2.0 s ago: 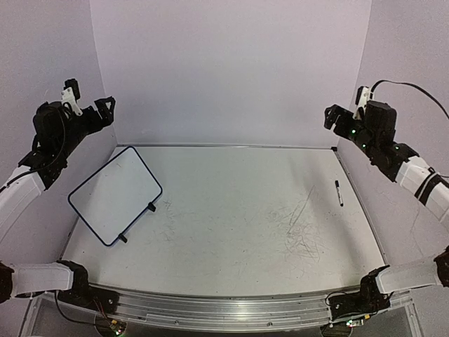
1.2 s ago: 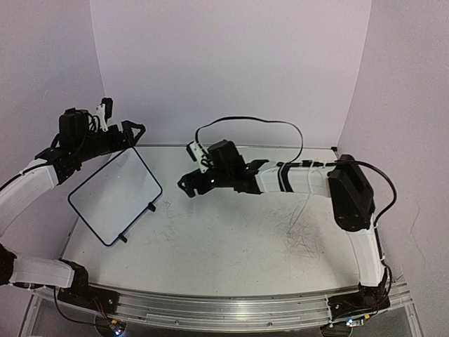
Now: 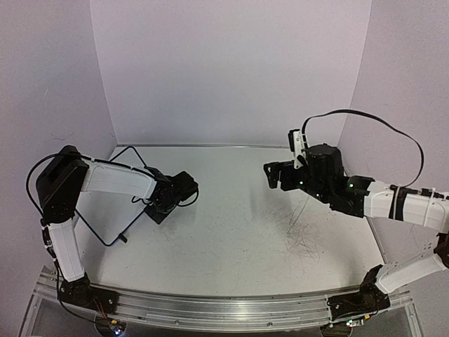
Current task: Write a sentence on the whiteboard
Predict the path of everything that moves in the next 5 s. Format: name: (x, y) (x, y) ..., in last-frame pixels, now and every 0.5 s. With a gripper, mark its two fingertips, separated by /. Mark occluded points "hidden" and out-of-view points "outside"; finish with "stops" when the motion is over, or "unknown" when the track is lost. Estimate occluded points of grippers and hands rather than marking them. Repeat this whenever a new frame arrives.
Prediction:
blue-framed whiteboard: (116, 196) (116, 196) (117, 195) (129, 193) (169, 192) (223, 196) (244, 199) (257, 202) stops
robot's left gripper: (154, 214)/(164, 203) (149, 213)/(157, 204) (149, 209)/(154, 204) (159, 209)/(162, 207) (202, 219)/(205, 218) (250, 231)/(253, 231) (276, 240)/(279, 240) (279, 250)/(300, 255) (251, 220)/(278, 240) (162, 164)/(191, 179) (154, 174)/(180, 192)
robot's right gripper: (265, 167)/(291, 163) (274, 167)/(301, 163) (277, 167)/(304, 163) (283, 165)/(310, 162) (306, 158)/(332, 160) (343, 146)/(367, 155) (354, 153)/(376, 162) (350, 157)/(373, 165) (324, 172)/(353, 176) (334, 160)/(354, 167) (332, 181)/(343, 184)

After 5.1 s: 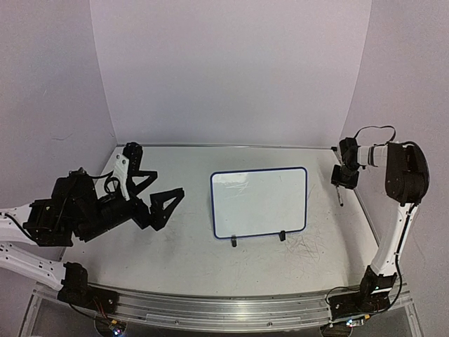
white marker pen: (340, 194) (341, 195) (338, 190) (327, 177) (291, 179) (269, 187) (248, 196) (236, 198) (233, 209) stops
dark marker cap: (337, 184) hidden hidden (324, 162) (283, 159) (260, 169) (238, 179) (227, 181) (188, 156) (171, 195) hidden
robot's left gripper: (156, 175)/(182, 194) (163, 180)/(190, 200) (178, 175)/(207, 191) (216, 156)/(249, 161) (257, 157)/(280, 157) (233, 172)/(249, 169) (239, 177)/(243, 176) (228, 178)/(230, 178) (188, 154)/(190, 153) (170, 193)/(172, 192) (161, 211)/(164, 211)
robot's right gripper: (336, 183)/(345, 186) (337, 191)/(343, 193) (339, 192)/(341, 193) (326, 160)/(327, 160) (282, 177)/(282, 176) (254, 190)/(255, 189) (241, 187)/(242, 186) (230, 189)/(231, 188) (226, 203)/(227, 202) (229, 204)/(231, 203) (232, 205)/(233, 204)

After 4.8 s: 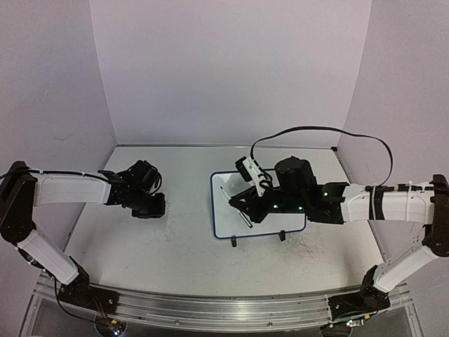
white marker pen: (236, 207) (236, 211) (232, 215) (230, 217) (228, 219) (226, 220) (226, 217) (226, 215) (237, 180) (245, 152) (246, 147)
robot's left gripper: (160, 212)/(163, 212) (161, 214)/(164, 214) (157, 213)/(168, 214) (159, 182)/(182, 181) (206, 192)/(218, 190) (213, 199)/(220, 197) (217, 204)/(221, 203) (219, 203)/(220, 203) (226, 166)/(226, 165) (228, 136)/(228, 136) (228, 132)/(228, 131)
robot's right gripper: (231, 202)/(232, 201) (230, 206)/(231, 205) (226, 210)/(227, 209) (226, 209)/(227, 208) (224, 213)/(225, 211) (219, 216)/(220, 215) (220, 214)/(221, 213) (216, 214)/(225, 205) (253, 180)/(263, 181) (248, 153)/(245, 159) (246, 148)/(243, 151)

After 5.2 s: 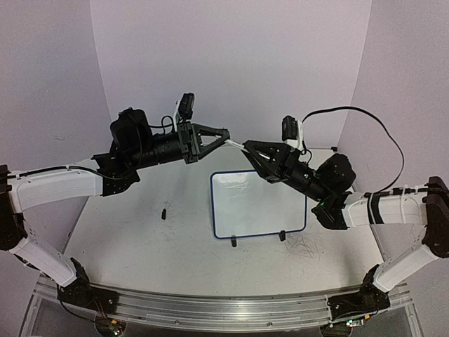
white marker pen: (246, 149) (242, 148) (239, 147) (256, 147) (289, 152) (299, 161) (284, 169) (269, 176) (253, 181) (248, 184) (248, 184)
robot's left gripper: (228, 135)/(228, 135) (228, 136)/(228, 136) (227, 136)/(227, 135) (220, 149)/(224, 142) (174, 160)/(192, 152) (163, 166)/(185, 163) (177, 166)/(194, 166) (173, 170)/(187, 167) (182, 166)/(194, 159) (191, 172)/(200, 169) (195, 165)/(204, 161)
robot's right gripper: (247, 144)/(243, 147) (241, 142)/(238, 144) (236, 144)/(235, 146) (246, 146)/(246, 147) (301, 145)/(302, 145) (307, 159)/(309, 159) (310, 153)/(311, 153) (266, 174)/(267, 174) (253, 181)/(255, 180) (248, 184)/(250, 183) (242, 187)/(244, 186)

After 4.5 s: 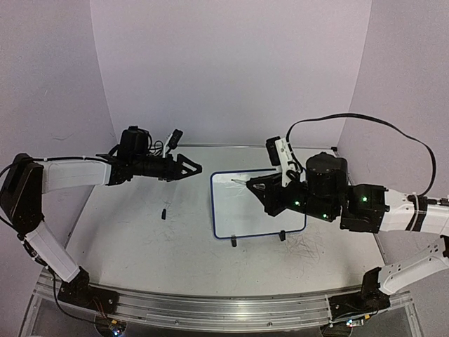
white marker pen: (248, 184) (248, 184) (248, 183) (242, 188) (238, 189) (236, 188) (236, 191) (233, 194) (231, 194) stops
robot's left gripper: (191, 172)/(200, 169) (195, 165)/(204, 161) (199, 171)/(207, 170) (207, 175)/(212, 175) (213, 182)/(216, 182) (214, 183)/(216, 183) (215, 183)/(216, 183) (215, 182)/(216, 182) (215, 182)/(216, 182) (214, 186)/(214, 186) (213, 186)/(213, 187)
robot's right gripper: (248, 184)/(250, 183) (242, 187)/(244, 186) (246, 184)/(248, 183) (238, 191)/(240, 190) (236, 187)/(238, 186) (232, 190)/(234, 189) (233, 190)/(235, 189) (230, 195)/(232, 193) (227, 194)/(229, 193) stops

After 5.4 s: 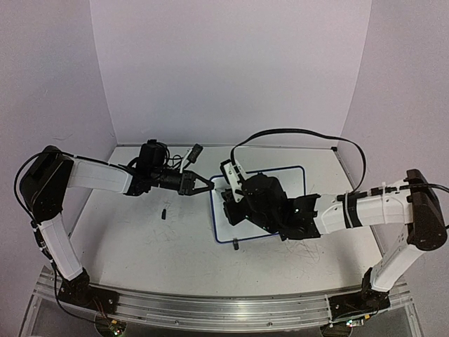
white marker pen: (227, 194) (227, 192) (227, 193) (228, 194) (228, 194) (228, 193) (228, 192) (227, 194) (227, 196) (228, 201) (228, 205)
robot's right gripper: (223, 194)/(225, 193) (224, 193)/(226, 192) (224, 193)/(226, 192) (225, 197)/(227, 196) (225, 200)/(227, 199) (226, 192)/(228, 191) (225, 192)/(227, 191) (225, 193)/(227, 192) (225, 193)/(228, 192) (226, 197)/(228, 197) (226, 204)/(228, 203)

